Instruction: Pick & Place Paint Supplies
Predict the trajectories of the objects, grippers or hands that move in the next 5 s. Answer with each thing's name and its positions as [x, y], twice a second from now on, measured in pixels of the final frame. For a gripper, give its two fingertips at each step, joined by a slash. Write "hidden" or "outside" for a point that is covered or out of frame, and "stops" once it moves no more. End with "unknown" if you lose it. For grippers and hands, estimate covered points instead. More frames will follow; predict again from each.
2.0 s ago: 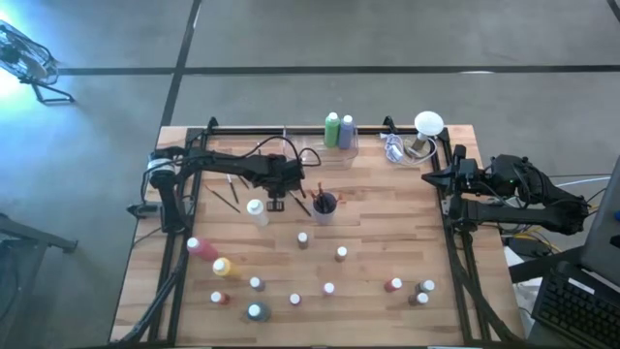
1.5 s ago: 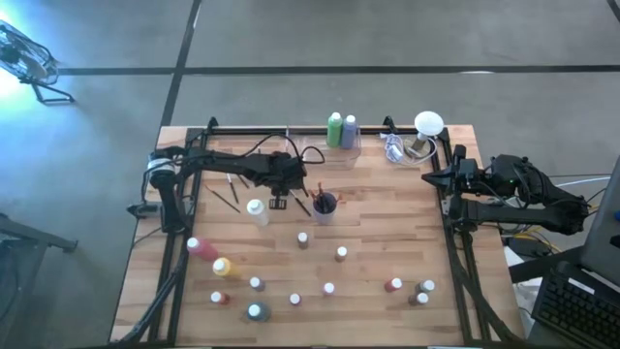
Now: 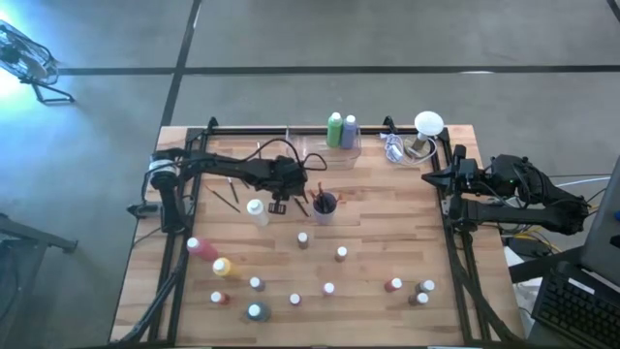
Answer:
dark-handled paintbrush: [298, 204] [298, 204] [299, 203] [299, 200] [299, 197] [299, 195] [303, 189] [310, 187] [313, 192] stops
robot's left gripper: [294, 186]/[293, 191] [295, 184]/[293, 191] [297, 189]/[296, 194] [293, 194]/[292, 195] [291, 195]/[291, 195] [292, 193]/[292, 193] [285, 181]/[285, 181] [289, 161]/[289, 162] [300, 166]/[300, 167] [312, 170]/[312, 170] [312, 179]/[312, 179]

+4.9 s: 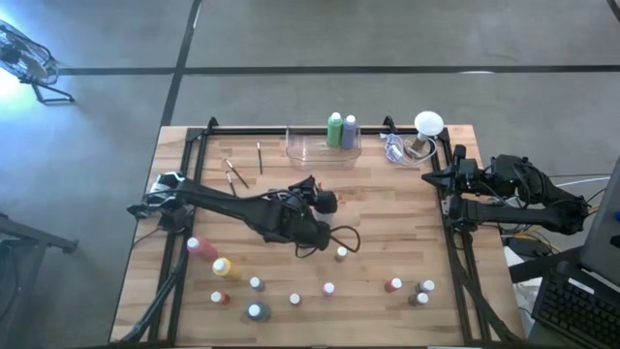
dark-handled paintbrush: [314, 193] [317, 194] [321, 199] stops
robot's left gripper: [311, 178]/[311, 178] [315, 183]/[315, 183] [320, 189]/[320, 189] [322, 194]/[321, 194] [327, 194]/[321, 194] [321, 171]/[318, 176] [260, 92]/[266, 98] [250, 90]/[256, 93] [253, 105]/[263, 109] [254, 119]/[263, 122] [258, 127]/[266, 128]

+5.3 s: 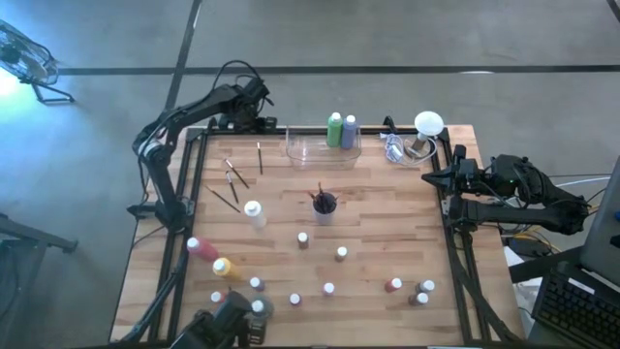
robot's left gripper: [254, 129]/[263, 130] [251, 131]/[260, 132] [249, 140]/[258, 141] [251, 137]/[260, 137] [253, 138]/[261, 138] [255, 140]/[263, 141] [256, 140]/[264, 140] [257, 139]/[266, 139] [258, 139]/[266, 140] [258, 143]/[264, 143] [258, 144]/[263, 144]

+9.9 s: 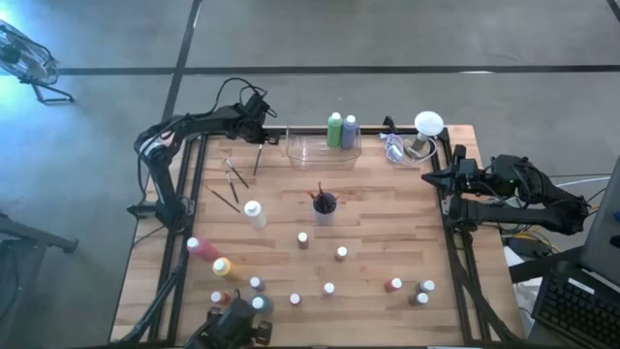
dark-handled paintbrush: [259, 158] [258, 152] [278, 141] [309, 161] [323, 177] [325, 192] [327, 204] [326, 203] [324, 201] stops
robot's left gripper: [267, 135]/[267, 135] [267, 126]/[267, 126] [284, 111]/[284, 111] [311, 134]/[311, 134] [333, 182]/[333, 182] [334, 190]/[334, 190] [326, 193]/[326, 193] [335, 200]/[335, 200] [335, 202]/[335, 202] [334, 202]/[334, 203] [334, 191]/[333, 198]

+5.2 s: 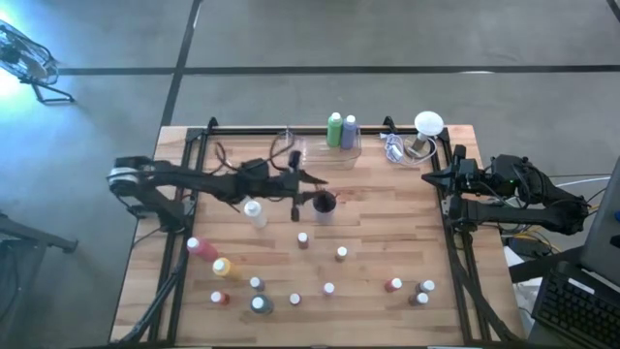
robot's left gripper: [326, 180]/[326, 188] [254, 108]/[262, 113] [216, 113]/[221, 114] [218, 132]/[223, 132] [221, 145]/[225, 146] [225, 153]/[230, 153] [227, 153]/[236, 152] [227, 154]/[235, 153] [228, 156]/[236, 154] stops

